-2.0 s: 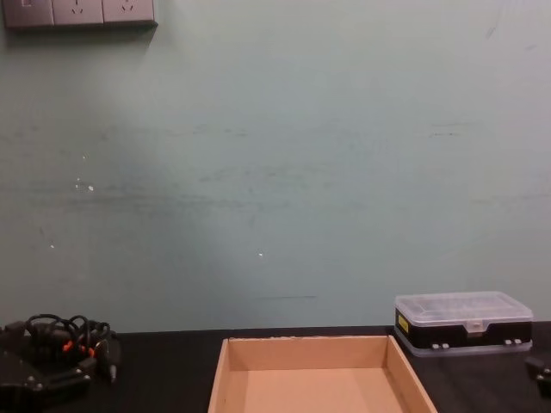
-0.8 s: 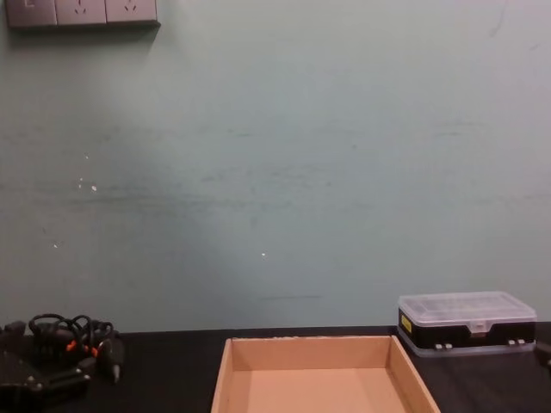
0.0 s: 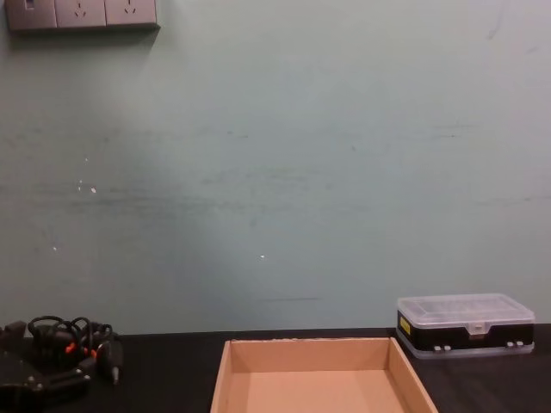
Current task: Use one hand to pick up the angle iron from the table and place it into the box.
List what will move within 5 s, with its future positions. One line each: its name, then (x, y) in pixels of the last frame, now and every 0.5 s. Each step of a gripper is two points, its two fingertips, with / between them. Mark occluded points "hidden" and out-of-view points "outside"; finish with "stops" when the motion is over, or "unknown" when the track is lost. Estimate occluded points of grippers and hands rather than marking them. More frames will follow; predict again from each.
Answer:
silver metal angle bracket: hidden hidden hidden hidden hidden hidden hidden (412, 368) (374, 369) (371, 376) (373, 391)
robot's right gripper: outside outside outside outside outside outside outside/(547, 399) (398, 344)/(423, 327) (367, 364)/(390, 347) (366, 367)/(390, 349) (357, 373)/(399, 342)

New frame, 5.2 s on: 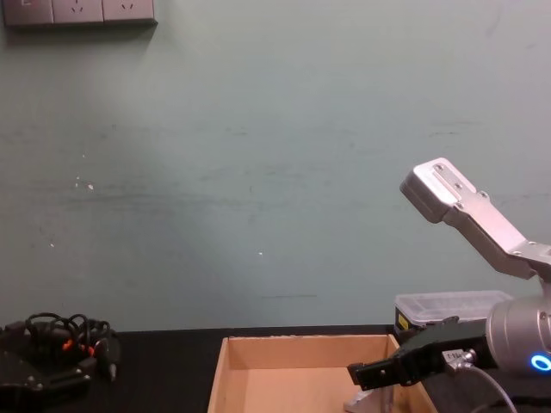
robot's right gripper: (354, 375)/(403, 340) (383, 366)/(432, 328) outside/(520, 400) outside outside outside outside outside outside outside (404, 384)/(418, 368)

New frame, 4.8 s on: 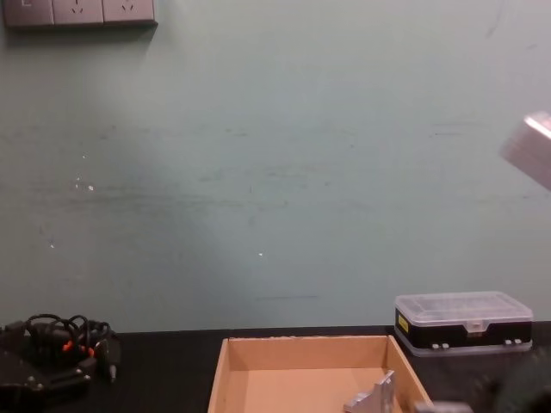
silver metal angle bracket: (443, 411) (369, 367) (340, 384) (336, 395) (332, 406) stops
robot's right gripper: outside/(452, 410) (360, 360)/(375, 346) (333, 380)/(348, 367) (327, 390)/(343, 377) (316, 399)/(352, 368) (316, 392)/(363, 351) outside/(379, 369) outside outside outside outside

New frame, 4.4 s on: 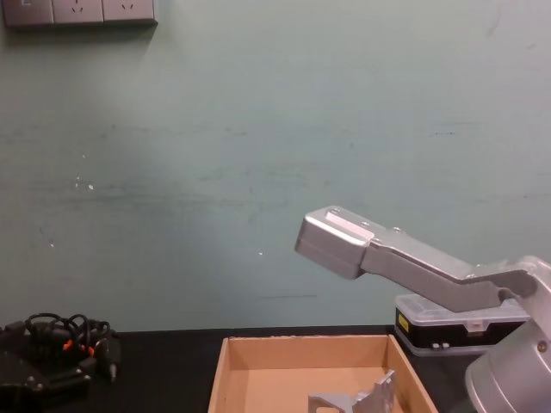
silver metal angle bracket: hidden hidden hidden hidden hidden (316, 336) (323, 346) (329, 361) (335, 376) stops
robot's right gripper: outside outside outside outside (313, 399)/(331, 380) (312, 313)/(330, 301) (318, 336)/(334, 324) (322, 350)/(338, 339) (315, 351)/(341, 334) (305, 356)/(352, 324) (321, 330)/(376, 299)

